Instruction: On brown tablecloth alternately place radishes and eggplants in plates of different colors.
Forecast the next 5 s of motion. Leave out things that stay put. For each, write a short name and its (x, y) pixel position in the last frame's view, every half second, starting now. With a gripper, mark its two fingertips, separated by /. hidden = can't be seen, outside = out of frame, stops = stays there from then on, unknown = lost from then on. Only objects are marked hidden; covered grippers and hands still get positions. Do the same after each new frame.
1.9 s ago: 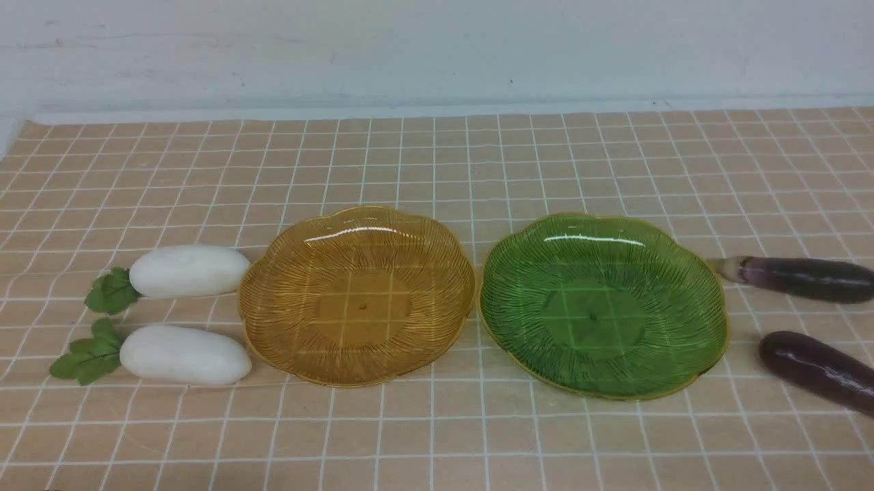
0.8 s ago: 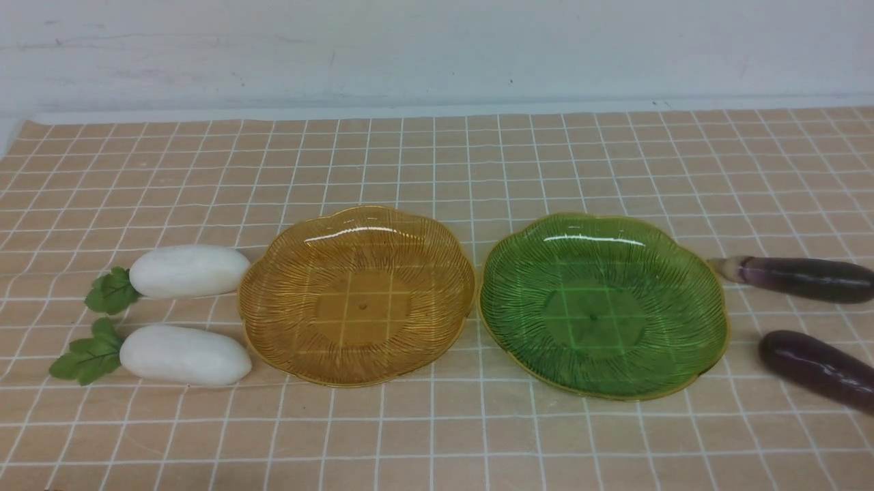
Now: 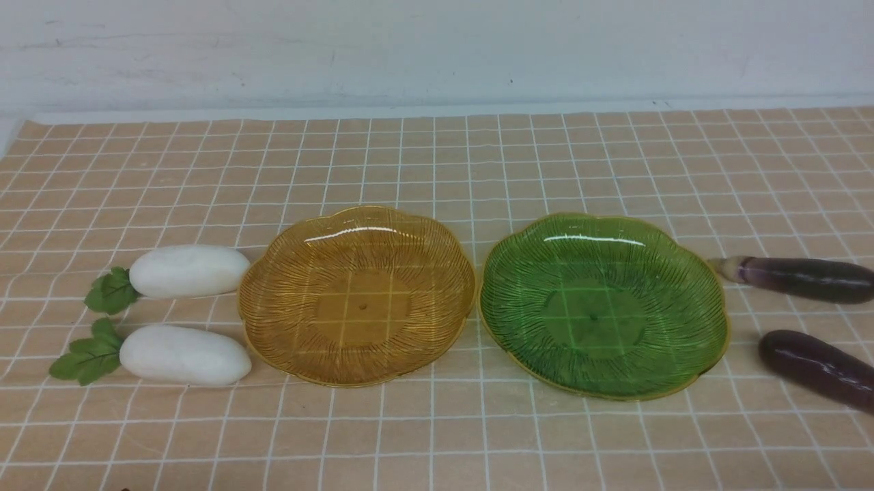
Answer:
purple eggplant with green stem: (830, 374) (830, 374) (830, 374) (831, 374) (834, 377) (813, 309) (654, 269) (607, 312) (604, 312) stops
dark purple eggplant: (803, 278) (803, 278) (803, 278) (803, 278) (803, 278) (803, 278) (803, 278) (805, 278) (818, 274) (831, 271) (823, 270)
robot's left gripper: outside (125, 449)/(125, 449) (150, 468)/(150, 468) (149, 452)/(151, 452) (149, 450)/(151, 449) stops
robot's right gripper: outside outside (832, 338)/(857, 336) (794, 359)/(852, 333) (789, 390)/(836, 360) (816, 301)/(858, 285) (619, 266)/(652, 256) (707, 280)/(750, 255) (794, 261)/(815, 249) (792, 307)/(834, 264) (847, 280)/outside

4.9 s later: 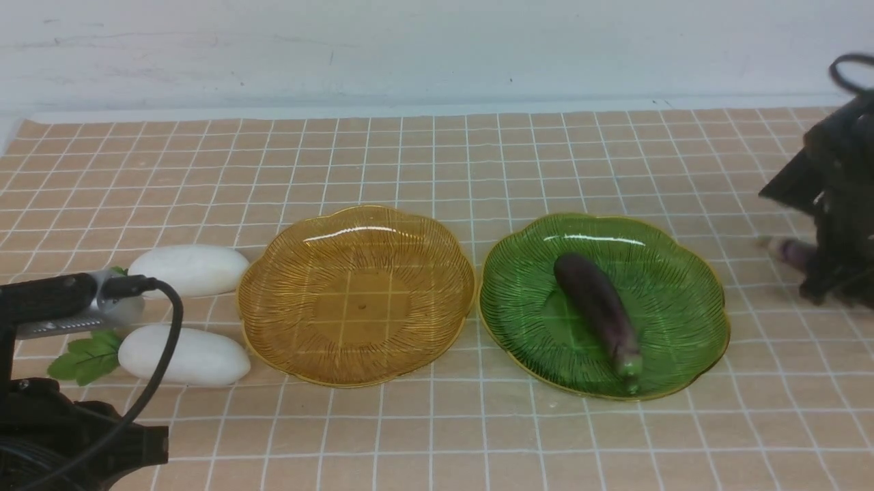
dark purple eggplant: (841, 269) (749, 275) (657, 281) (642, 307) stops
white radish with large leaves: (164, 355) (164, 355) (164, 355) (164, 355) (164, 355) (156, 340) (223, 296) (290, 252) (323, 268) (338, 286) (340, 286)
robot's left gripper: (149, 445)/(150, 445) (149, 445)/(150, 445) (145, 446)/(152, 445) (81, 393)/(144, 387) (140, 373)/(187, 332) (182, 376)/(215, 330) (173, 373)/(203, 343) (297, 277)/(337, 266) (230, 265)/(282, 246) (168, 256)/(169, 256) (180, 267)/(187, 258)
robot's right gripper: (853, 282)/outside (709, 299)/(752, 299) (633, 278)/(680, 276) (683, 262)/(699, 259) (790, 331)/(790, 331) (795, 329)/(795, 329) (794, 329)/(794, 329) (772, 319)/(772, 319) (775, 326)/(775, 326) (772, 321)/(772, 321) (762, 319)/(762, 319)

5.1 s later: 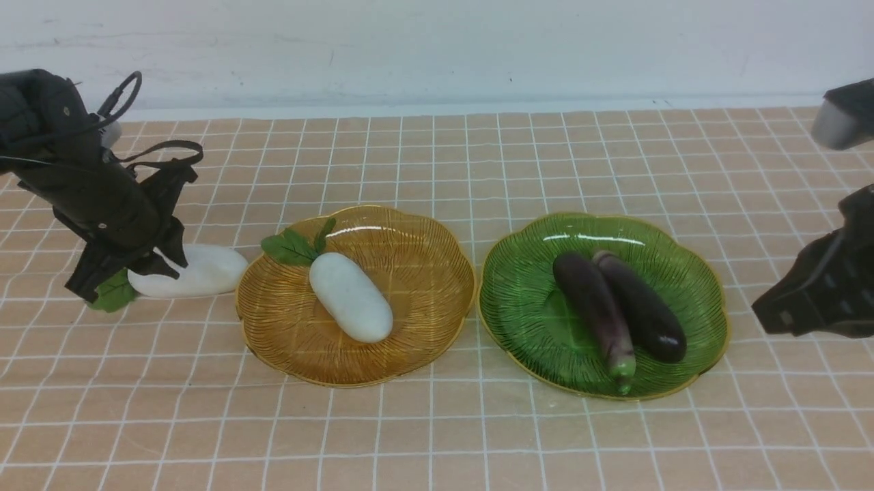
white radish with small leaves: (175, 274) (175, 274) (175, 274) (169, 269) (160, 244) (296, 240) (302, 288) stops
robot's left gripper: (184, 268)/(197, 249) (183, 267)/(211, 212) (192, 283)/(212, 243) (192, 280)/(210, 254) (211, 204)/(242, 191) (307, 299)/(339, 299) (269, 289)/(316, 290) (265, 293)/(312, 295) (285, 299)/(285, 299) (259, 279)/(259, 279) (188, 198)/(188, 198)
robot's right gripper: (760, 320)/(760, 320) (757, 320)/(757, 320) (757, 320)/(757, 320) (756, 320)/(756, 320) (752, 320)/(752, 320) (833, 304)/(833, 304) outside outside outside outside outside

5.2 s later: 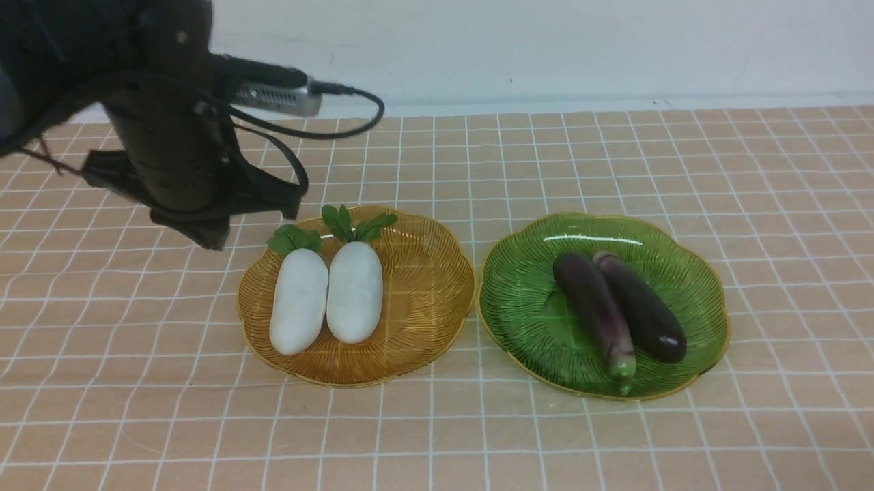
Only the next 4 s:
robot's left gripper: (132, 162)/(132, 162) outside (55, 456)/(55, 456) (85, 484)/(85, 484) outside outside stops

